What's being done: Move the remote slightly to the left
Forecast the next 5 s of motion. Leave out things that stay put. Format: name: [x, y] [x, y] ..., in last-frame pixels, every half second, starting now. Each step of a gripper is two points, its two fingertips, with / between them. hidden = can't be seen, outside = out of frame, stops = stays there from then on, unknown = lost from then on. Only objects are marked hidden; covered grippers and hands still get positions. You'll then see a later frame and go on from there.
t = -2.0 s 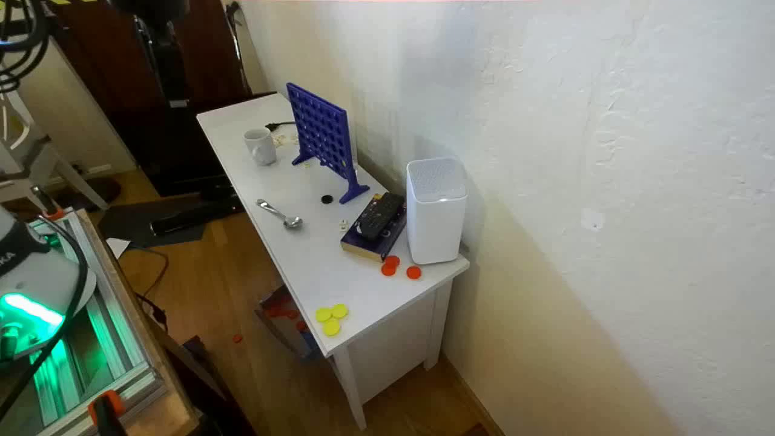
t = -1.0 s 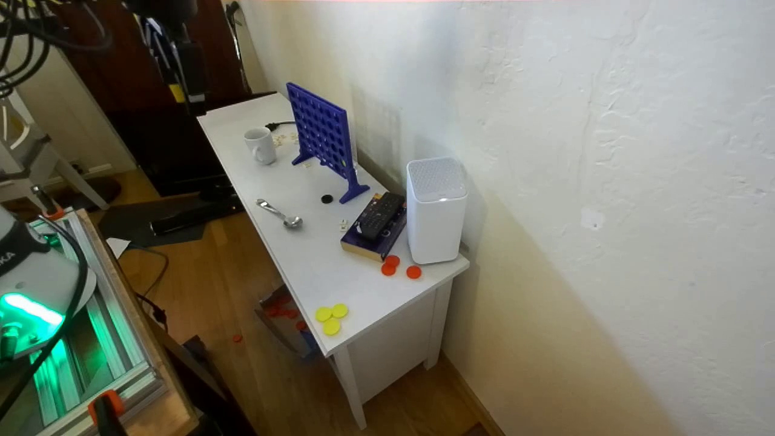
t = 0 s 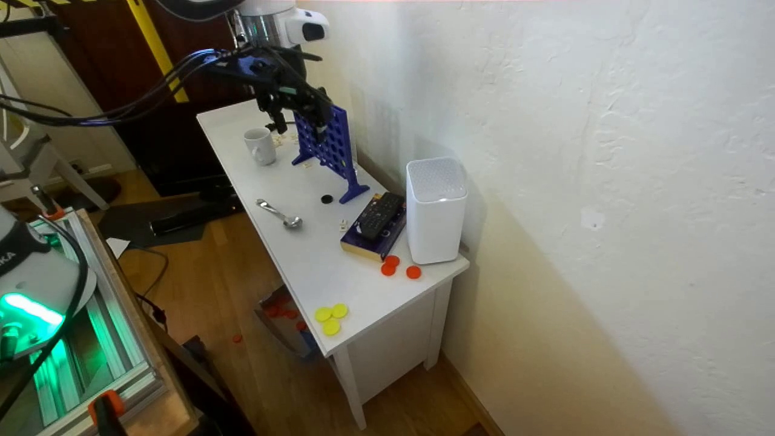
gripper: [320, 141]/[285, 133] [321, 142]/[287, 133] [353, 161]/[321, 150] [379, 186]/[347, 174] [380, 211]/[348, 198] [377, 213]/[347, 197] [374, 216]/[346, 199] [379, 223]/[352, 205] [384, 224]/[356, 207] [384, 226]/[355, 210] [381, 227]/[351, 212]

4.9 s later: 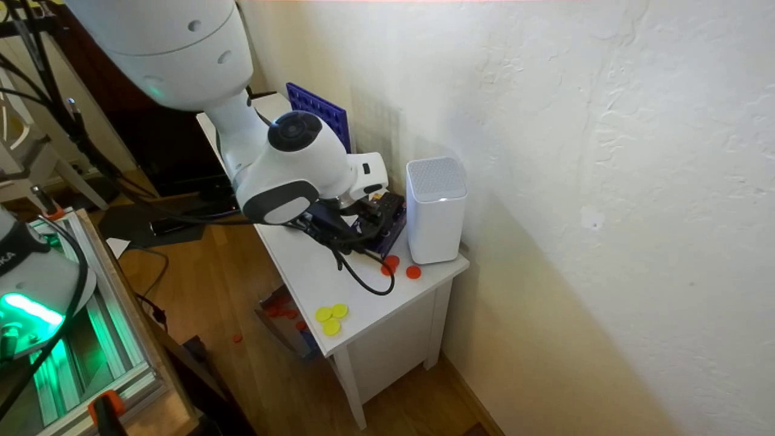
black remote control: [380, 214] [380, 214] [380, 214] [380, 213] [379, 212] [372, 210] [348, 204] [314, 196] [281, 183] [259, 171] [252, 161]
gripper: [382, 228]/[352, 212] [380, 228]/[350, 213] [378, 232]/[349, 217] [377, 229]/[348, 215] [378, 228]/[358, 219] [374, 226]/[357, 217] [349, 215]/[329, 206] [329, 218]/[307, 213] [280, 194]/[256, 192] [271, 185]/[247, 183] [256, 172]/[233, 173]

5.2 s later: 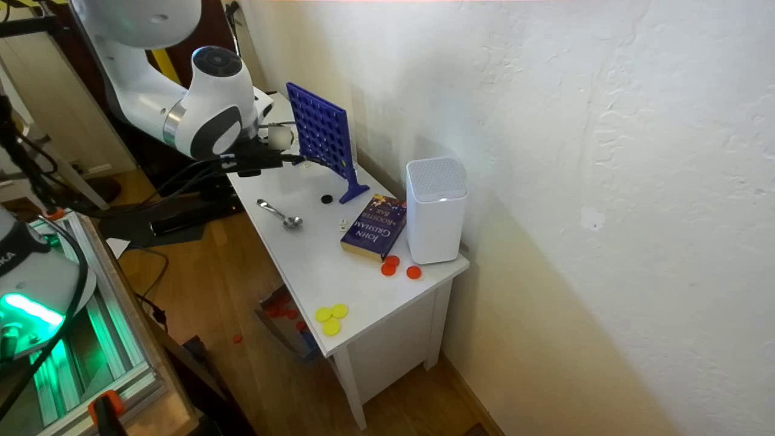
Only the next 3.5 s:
black remote control: [249, 157] [272, 159] [276, 168] [279, 174] [282, 179] stops
gripper: [259, 164]/[237, 166] [285, 164]/[264, 169] [288, 173]/[268, 179] [288, 178]/[269, 184] [293, 183]/[274, 189] [294, 175]/[264, 183] [301, 159]/[266, 166] [288, 150]/[250, 149]

